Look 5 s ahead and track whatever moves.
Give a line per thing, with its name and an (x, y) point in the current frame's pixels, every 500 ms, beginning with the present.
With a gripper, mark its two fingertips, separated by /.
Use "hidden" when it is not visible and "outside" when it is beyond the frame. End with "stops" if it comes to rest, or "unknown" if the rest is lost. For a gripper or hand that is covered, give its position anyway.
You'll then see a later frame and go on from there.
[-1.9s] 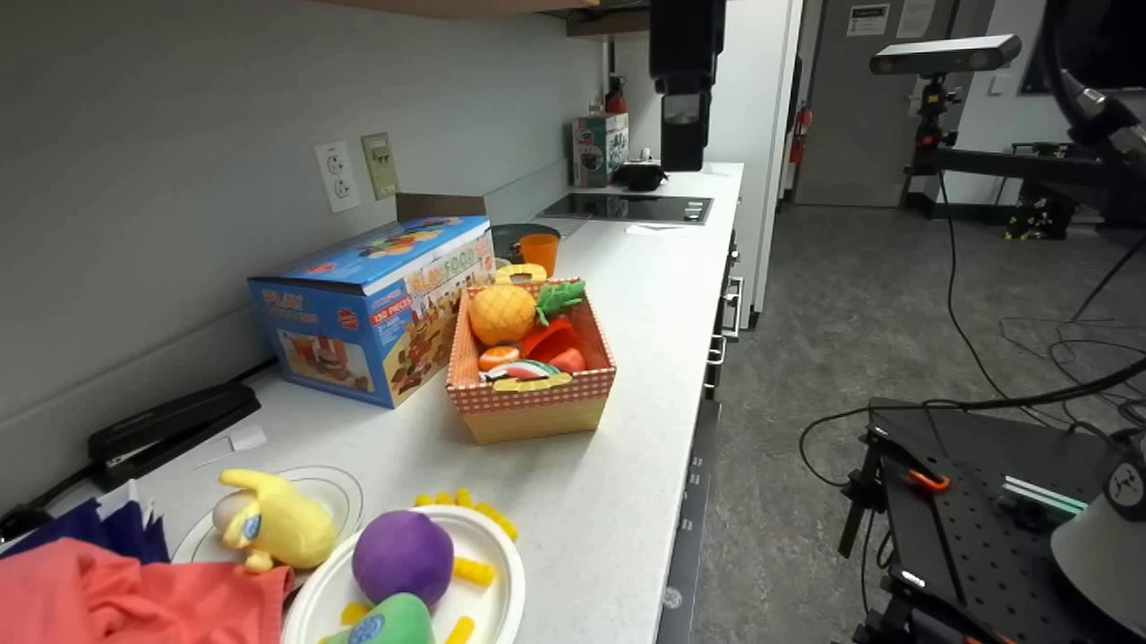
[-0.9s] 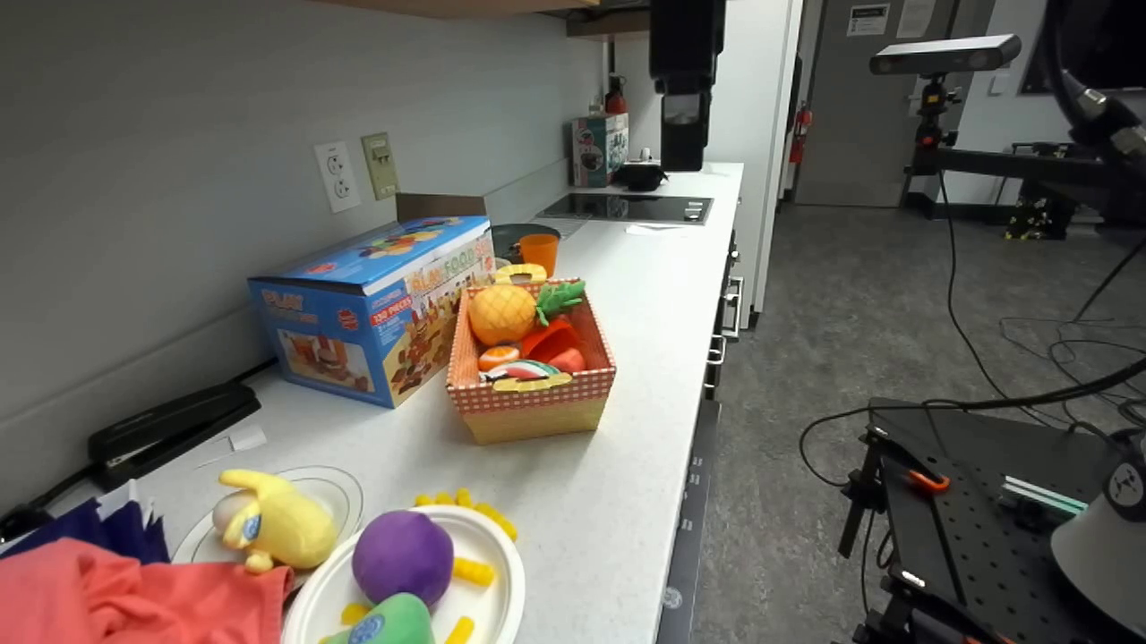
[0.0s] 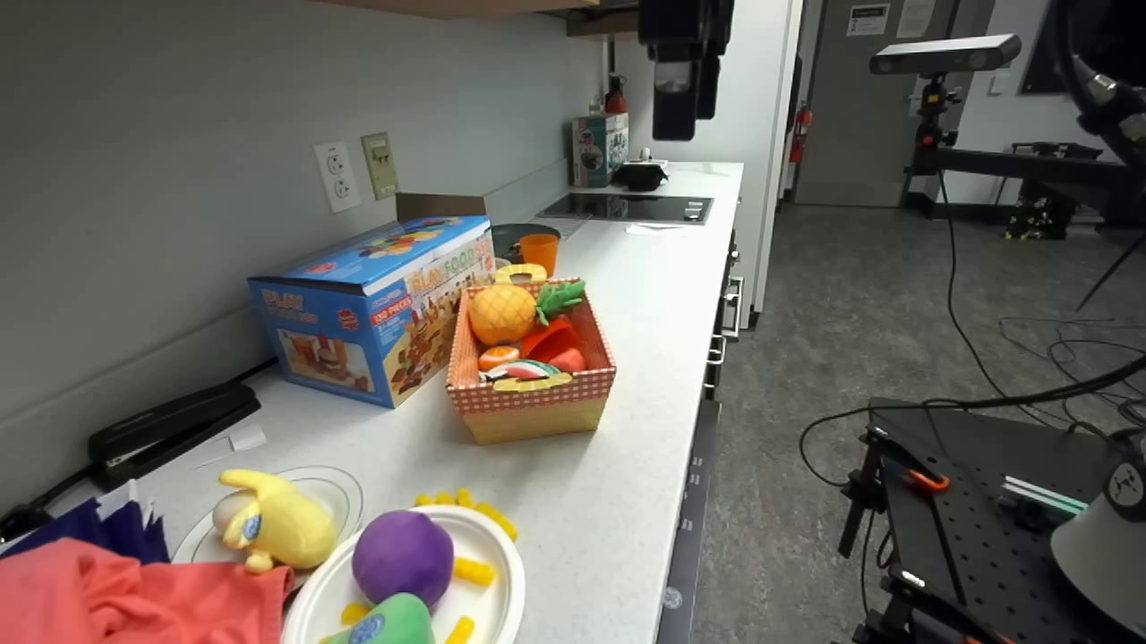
robot gripper: (673, 136)/(700, 116) (712, 47)/(749, 31) (708, 41)/(747, 25) outside outside outside outside outside outside outside outside

